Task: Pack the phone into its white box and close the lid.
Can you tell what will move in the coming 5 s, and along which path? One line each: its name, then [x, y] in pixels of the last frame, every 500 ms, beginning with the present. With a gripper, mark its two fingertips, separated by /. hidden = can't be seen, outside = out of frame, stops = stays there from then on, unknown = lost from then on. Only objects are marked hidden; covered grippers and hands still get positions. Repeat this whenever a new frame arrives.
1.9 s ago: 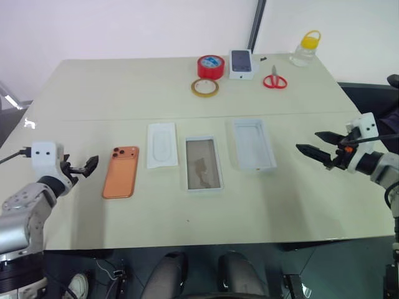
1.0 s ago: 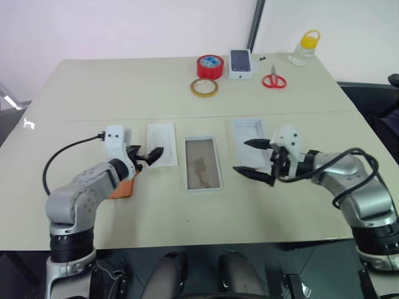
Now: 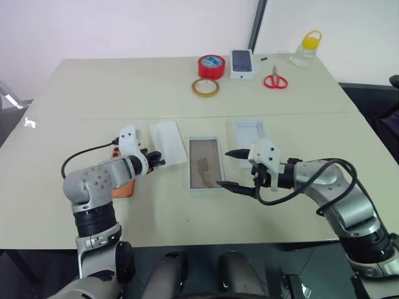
white insert tray: [168, 144] [156, 134] [156, 128] [166, 124] [180, 131] [189, 145] [188, 148] stops
white box base with brown interior: [206, 164] [206, 164] [204, 160] [193, 153] [189, 149] stops
left gripper: [161, 154]/[165, 162] [149, 142]/[152, 147] [148, 137]/[150, 144] [157, 133]/[157, 140] [170, 139]/[170, 145] [181, 145]/[177, 150] [178, 133]/[175, 138] [154, 153]/[138, 145] [146, 168]/[127, 156] [146, 168]/[127, 157] [140, 160]/[119, 153]
right gripper: [216, 182]/[224, 154] [213, 199]/[216, 169] [203, 188]/[205, 183] [194, 179]/[195, 163] [203, 169]/[205, 150] [211, 164]/[214, 145] [207, 146]/[210, 136] [187, 139]/[189, 134] [172, 137]/[173, 134] [179, 145]/[180, 142] [172, 142]/[172, 139]

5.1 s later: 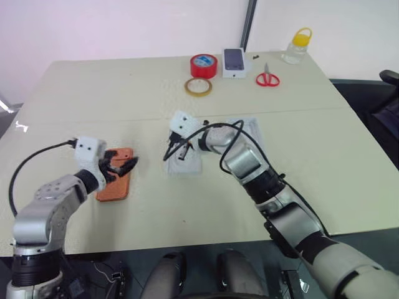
orange phone: [117, 173] [117, 173] [125, 174] [134, 172] [140, 167] [142, 166] [146, 164] [142, 151] [181, 137] [188, 143] [190, 146]
left gripper: [138, 158]/[117, 152] [110, 164]/[106, 170] [127, 169]/[119, 178] [140, 169]/[130, 178] [147, 168]/[138, 174] [144, 165]/[137, 171] [141, 163]/[137, 168] [133, 151]/[131, 156] [173, 135]/[170, 139] [181, 140]/[178, 144] [192, 135]/[176, 149]
right gripper: [170, 141]/[170, 138] [140, 174]/[140, 171] [135, 179]/[136, 176] [138, 176]/[139, 173] [143, 172]/[144, 169] [148, 169]/[149, 166] [155, 163]/[156, 160] [170, 149]/[171, 146] [214, 140]/[216, 137] [227, 141]/[228, 138] [225, 141]/[226, 139]

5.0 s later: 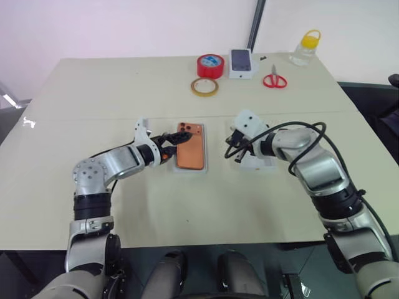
white box base with brown interior: [190, 149] [190, 149] [193, 150] [197, 150] [236, 161] [245, 167] [244, 168] [242, 168] [242, 168] [241, 167] [239, 166]
orange phone: [190, 146] [190, 147] [193, 148] [197, 148] [236, 159] [244, 165] [244, 166] [241, 166] [241, 166] [240, 165] [238, 164]
white box lid with orange phone picture: [252, 145] [252, 145] [254, 145] [256, 146] [271, 147] [276, 146] [276, 146] [273, 144] [267, 132] [237, 116] [201, 161]
left gripper: [192, 135]/[176, 149] [180, 137]/[176, 141] [173, 142]/[171, 146] [181, 148]/[180, 151] [218, 159]/[217, 162] [227, 167]/[225, 169] [221, 163]/[219, 165] [202, 149]/[199, 151] [194, 158]/[191, 161] [178, 141]/[176, 144] [186, 143]/[185, 146]
right gripper: [225, 141]/[226, 139] [223, 143]/[224, 141] [214, 144]/[215, 141] [207, 145]/[208, 142] [242, 154]/[243, 151] [250, 157]/[251, 154] [256, 159]/[258, 149] [261, 157]/[267, 138] [259, 143]/[263, 139] [233, 122]/[236, 120] [197, 154]/[201, 154]

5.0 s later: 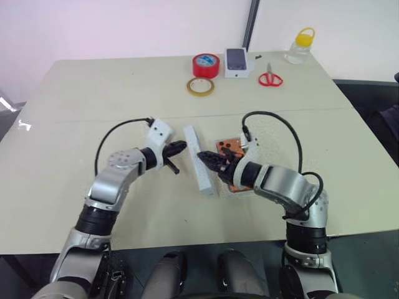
white box lid with orange phone picture: [201, 161] [226, 164] [225, 164] [233, 165] [238, 164] [242, 164] [243, 164] stops
left gripper: [186, 143]/[185, 146] [221, 145]/[219, 147] [200, 136]/[198, 139] [204, 164]/[202, 166] [219, 168]/[217, 170] [222, 166]/[220, 167] [223, 164]/[221, 166] [224, 162]/[222, 164] [224, 160]/[222, 163] [208, 146]/[206, 149] [231, 150]/[229, 152]
right gripper: [197, 154]/[201, 154] [243, 141]/[244, 138] [249, 151]/[251, 148] [248, 152]/[249, 149] [252, 156]/[254, 153] [255, 158]/[257, 154] [256, 158]/[258, 154] [257, 158]/[258, 154] [257, 158]/[258, 154] [274, 153]/[276, 150] [260, 178]/[262, 175]

